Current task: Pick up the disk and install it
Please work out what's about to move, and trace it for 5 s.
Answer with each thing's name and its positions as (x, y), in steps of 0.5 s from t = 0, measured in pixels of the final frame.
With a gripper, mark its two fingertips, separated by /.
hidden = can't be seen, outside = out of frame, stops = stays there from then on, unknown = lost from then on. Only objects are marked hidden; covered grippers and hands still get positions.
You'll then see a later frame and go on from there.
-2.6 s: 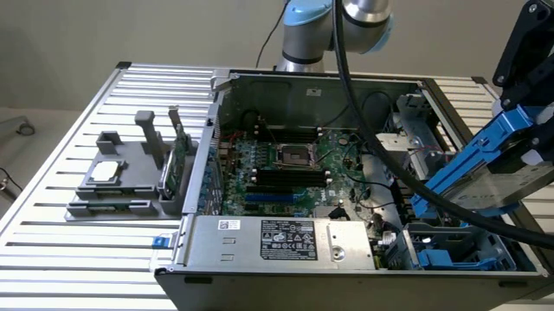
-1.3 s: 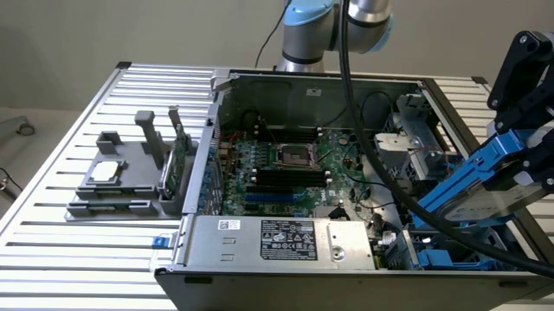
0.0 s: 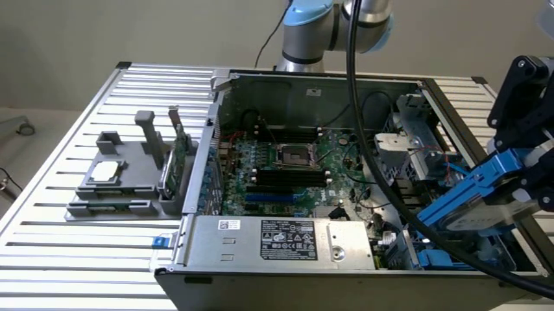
hard disk in blue caddy: (505, 201) (505, 203) (505, 205) (504, 206) (501, 202) (499, 199) (496, 196) (495, 194) (495, 194) (491, 197) (487, 199)

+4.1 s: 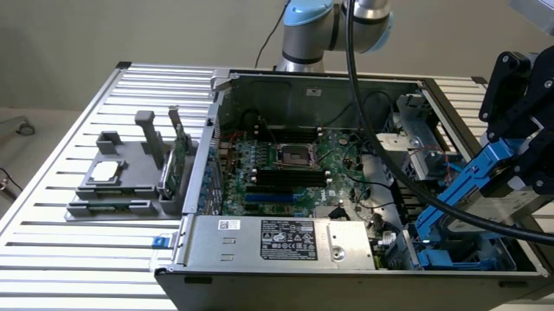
hard disk in blue caddy: (495, 194) (490, 198) (486, 199) (485, 199) (485, 199) (485, 199) (485, 200) (484, 201) stops
gripper: (477, 171)/(490, 191) (473, 176)/(486, 196) (470, 179)/(483, 199) (469, 178)/(481, 197) (469, 178)/(481, 197) (470, 179)/(481, 198) (469, 179)/(480, 199) (469, 180)/(480, 200) (467, 181)/(478, 200) stops

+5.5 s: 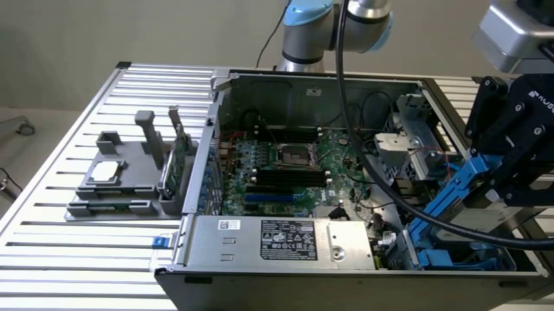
hard disk in blue caddy: (480, 204) (478, 205) (477, 206) (475, 208) (471, 214) (466, 221) (458, 230) (449, 239) (441, 248) stops
gripper: (463, 184)/(473, 202) (462, 185)/(471, 204) (460, 187)/(469, 206) (458, 189)/(468, 207) (457, 190)/(466, 209) (455, 188)/(467, 213) (453, 186)/(467, 216) (452, 186)/(467, 217) (454, 187)/(467, 214) (459, 196)/(462, 203) (461, 199)/(461, 199)

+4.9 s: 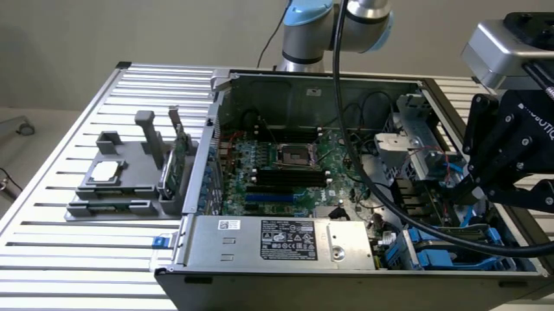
gripper: (461, 199)/(461, 199) (461, 199)/(461, 199) (461, 199)/(461, 199) (461, 199)/(461, 199) (458, 192)/(464, 206) (458, 185)/(467, 212) (459, 178)/(468, 217) (462, 178)/(466, 216) (465, 178)/(465, 215) (467, 179)/(463, 214) (469, 181)/(460, 214)

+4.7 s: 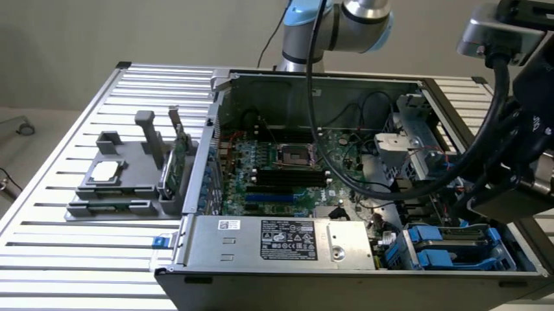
gripper: (468, 180)/(462, 214) (470, 182)/(459, 214) (469, 188)/(457, 211) (469, 193)/(455, 211) (469, 196)/(453, 213) (469, 199)/(450, 214) (469, 203)/(448, 216) (468, 207)/(445, 217) (468, 210)/(443, 218) stops

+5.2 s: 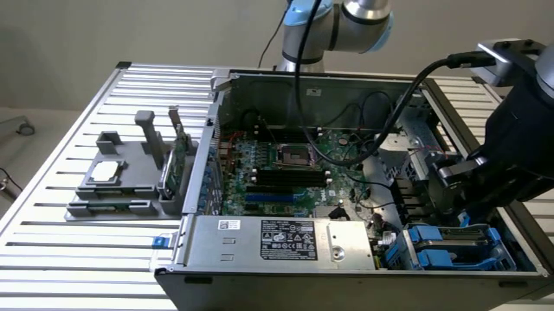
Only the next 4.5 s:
gripper: (469, 213)/(442, 217) (471, 212)/(444, 216) (474, 211)/(446, 215) (476, 210)/(448, 213) (478, 209)/(450, 212) (481, 209)/(452, 210) (483, 208)/(454, 209) (484, 208)/(455, 208) (484, 207)/(455, 207) (481, 202)/(452, 201)

